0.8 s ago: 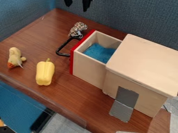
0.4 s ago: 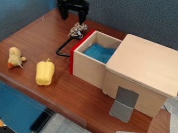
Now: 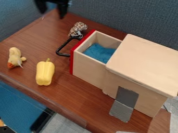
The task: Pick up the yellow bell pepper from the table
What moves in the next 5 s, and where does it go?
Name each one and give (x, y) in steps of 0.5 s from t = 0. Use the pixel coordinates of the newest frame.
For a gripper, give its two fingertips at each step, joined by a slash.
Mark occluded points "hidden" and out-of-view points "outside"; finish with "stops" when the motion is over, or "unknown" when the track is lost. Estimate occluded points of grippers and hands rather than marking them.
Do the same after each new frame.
yellow bell pepper: (45, 73) (45, 73) (46, 70) (47, 67) (48, 65) (50, 60) (50, 56) stops
black robot gripper: (43, 13)/(61, 19) (29, 47)/(48, 55) (25, 73)/(44, 82) (30, 79)/(50, 86) (30, 71)/(49, 78) (33, 70)/(46, 75) (34, 72)/(40, 75) (35, 69)/(38, 71) (39, 60)/(41, 64) (42, 52)/(44, 58) (45, 49)/(47, 58)

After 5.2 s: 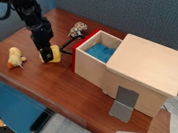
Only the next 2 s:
yellow bell pepper: (50, 54) (44, 57) (37, 60) (44, 53) (59, 38)
black robot gripper: (45, 51)/(48, 62) (38, 56)/(42, 67) (31, 60)/(35, 72) (39, 54)/(44, 66) (56, 42)/(62, 54)

